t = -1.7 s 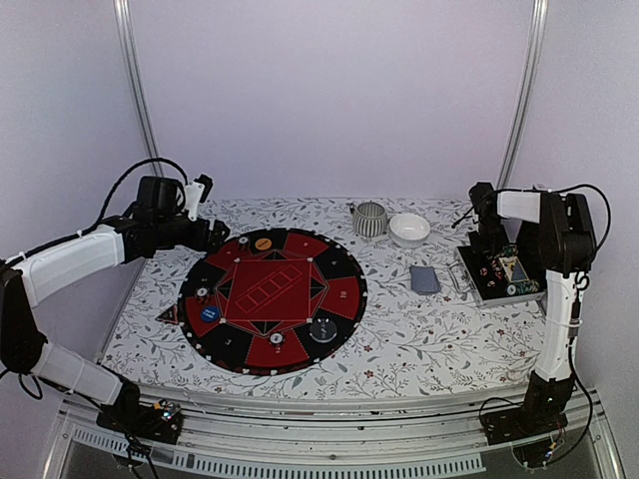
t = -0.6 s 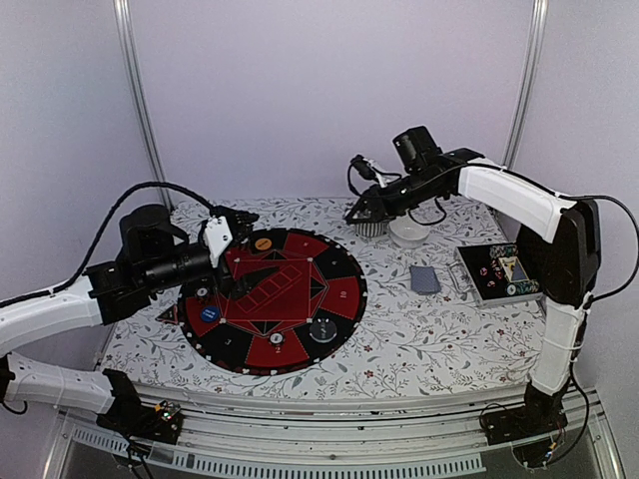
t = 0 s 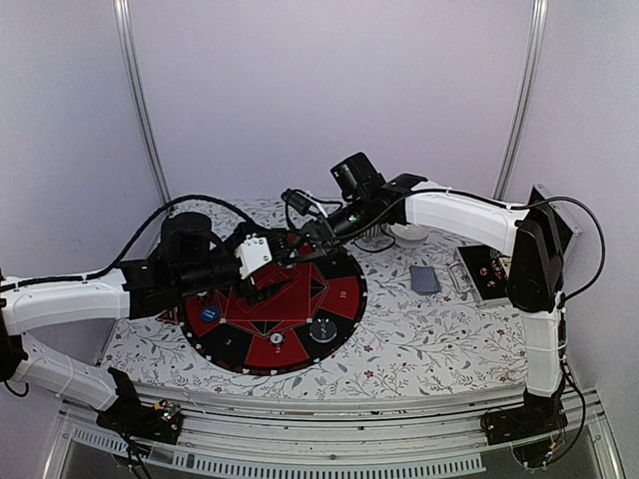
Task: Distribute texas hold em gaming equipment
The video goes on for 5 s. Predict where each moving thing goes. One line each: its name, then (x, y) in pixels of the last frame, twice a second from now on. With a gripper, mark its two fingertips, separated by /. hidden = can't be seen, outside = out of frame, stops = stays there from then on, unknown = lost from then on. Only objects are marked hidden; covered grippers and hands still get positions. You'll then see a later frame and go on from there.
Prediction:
black and white poker chip stack: (287, 262) (284, 262) (284, 262) (283, 262) (264, 244) hidden hidden hidden hidden hidden (260, 270)
robot's left gripper: (277, 236)/(291, 280) (282, 244)/(292, 274) (286, 250)/(291, 267) (284, 252)/(290, 269) (261, 244)/(271, 255) (185, 248)/(198, 247) (180, 275)/(192, 271) (176, 286)/(187, 281) (182, 273)/(194, 269) (240, 265)/(253, 271) (266, 273)/(275, 287)
robot's right gripper: (284, 262)/(286, 263) (280, 265)/(282, 266) (279, 262)/(280, 264) (281, 256)/(285, 260) (294, 246)/(309, 252) (319, 229)/(338, 234) (322, 235)/(341, 239) (323, 235)/(342, 238) (323, 233)/(342, 236) (312, 238)/(327, 240) (276, 262)/(280, 268)

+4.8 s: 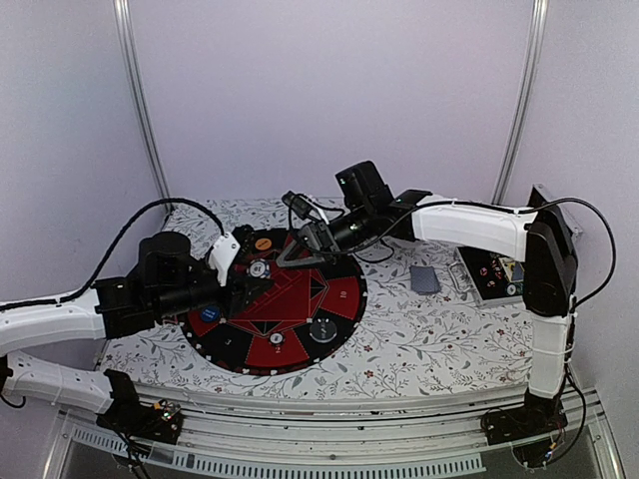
black and white poker chip stack: (259, 269) (262, 272) (265, 274) (265, 276) (265, 275) (266, 277) (267, 279) (267, 280) (263, 283) (260, 284) hidden
robot's left gripper: (262, 269)/(272, 281) (268, 273)/(276, 288) (269, 273)/(278, 288) (269, 273)/(277, 289) (274, 255)/(286, 284) (265, 273)/(275, 303) (264, 270)/(272, 296) (266, 273)/(272, 292) (267, 275)/(272, 291) (242, 290)/(252, 300) (184, 320)/(197, 317)
robot's right gripper: (279, 264)/(286, 268) (273, 274)/(276, 280) (268, 283)/(268, 287) (267, 284)/(268, 287) (267, 284)/(268, 287) (269, 288)/(271, 290) (269, 287)/(271, 289) (269, 287)/(271, 289) (269, 284)/(273, 289) (291, 259)/(305, 269) (309, 249)/(325, 256)

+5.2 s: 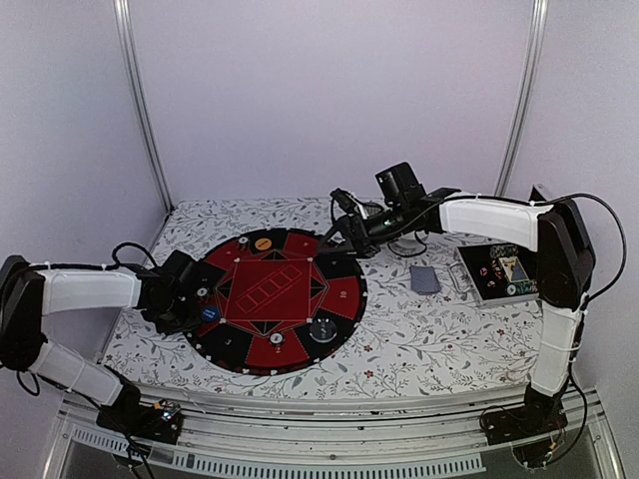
robot's left gripper: (181, 326)/(194, 323) (182, 327)/(195, 323) (179, 330)/(198, 323) (164, 318)/(199, 304) (157, 263)/(194, 255) (160, 247)/(198, 247) (165, 252)/(202, 253) stops
robot's right gripper: (317, 250)/(333, 256) (320, 248)/(336, 253) (322, 245)/(338, 251) (361, 217)/(388, 221) (476, 219)/(500, 218) (485, 246)/(501, 245) (491, 247)/(505, 245) (491, 251)/(504, 249) (484, 253)/(496, 251) (489, 253)/(502, 249) (497, 252)/(511, 248)

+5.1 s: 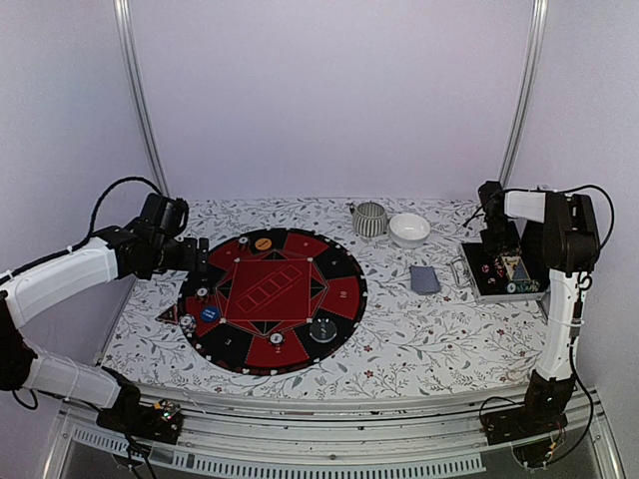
robot's left gripper: (167, 252)/(205, 254) (169, 254)/(206, 256) (170, 254)/(207, 256) (171, 255)/(208, 258) (172, 256)/(208, 259) (171, 257)/(208, 260) (171, 257)/(208, 260) (172, 259)/(208, 262) stops

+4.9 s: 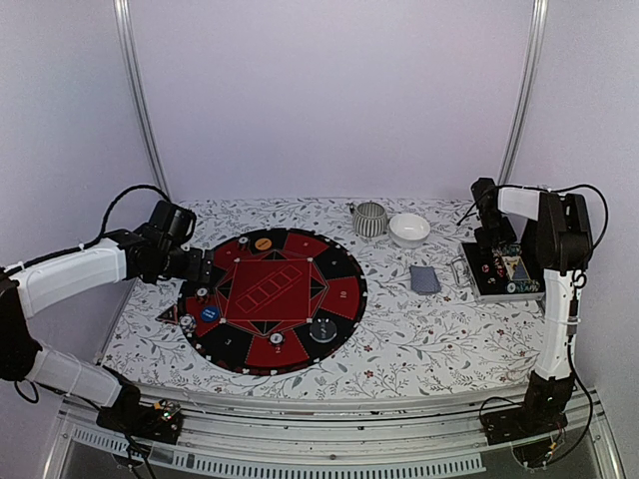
black and white poker chip stack: (496, 251) (496, 251) (496, 251) (496, 250) (496, 244) (451, 211) (342, 217) (275, 273) (268, 275) stops
robot's left gripper: (172, 262)/(209, 266) (172, 262)/(208, 267) (172, 262)/(208, 267) (172, 262)/(208, 267) (173, 261)/(209, 266) (182, 232)/(216, 239) (249, 222)/(272, 269) (263, 252)/(278, 293) (267, 264)/(278, 291) (267, 265)/(275, 284) (268, 264)/(275, 281)
robot's right gripper: (489, 251)/(508, 243) (488, 250)/(502, 245) (491, 250)/(504, 246) (494, 249)/(502, 248) (491, 241)/(499, 240) (466, 198)/(475, 197) (318, 210)/(324, 210) (265, 273)/(270, 274) (261, 271)/(265, 272) stops

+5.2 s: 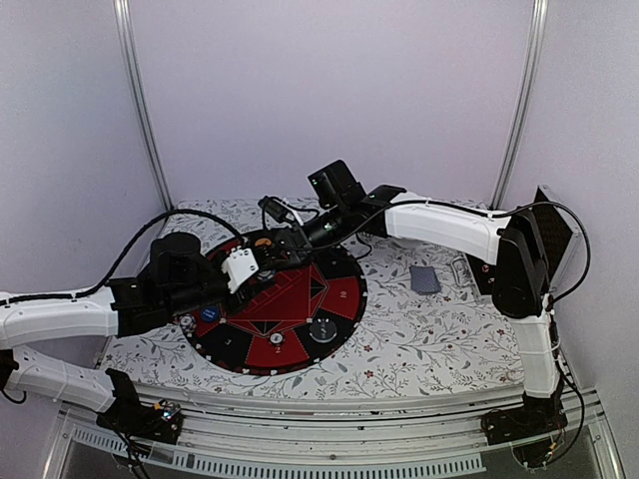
black and white poker chip stack: (266, 274) (265, 274) (265, 274) (264, 274) (264, 273) (265, 274) (265, 274) (266, 274) (266, 273) (263, 264) (261, 231)
black and white poker chip: hidden hidden hidden hidden hidden hidden hidden hidden hidden (287, 293) (294, 330)
robot's left gripper: (267, 264)/(275, 281) (268, 265)/(275, 281) (267, 265)/(274, 282) (266, 262)/(276, 283) (266, 256)/(279, 281) (265, 261)/(273, 279) (264, 265)/(271, 281) (264, 264)/(271, 281) (264, 266)/(271, 282) (262, 259)/(270, 274) (255, 229)/(266, 236)
robot's right gripper: (258, 270)/(262, 272) (257, 272)/(262, 275) (257, 273)/(260, 276) (257, 273)/(260, 275) (257, 272)/(260, 274) (258, 271)/(262, 273) (258, 272)/(262, 274) (259, 271)/(264, 273) (263, 269)/(270, 272) (295, 232)/(307, 236) (340, 210)/(357, 210)

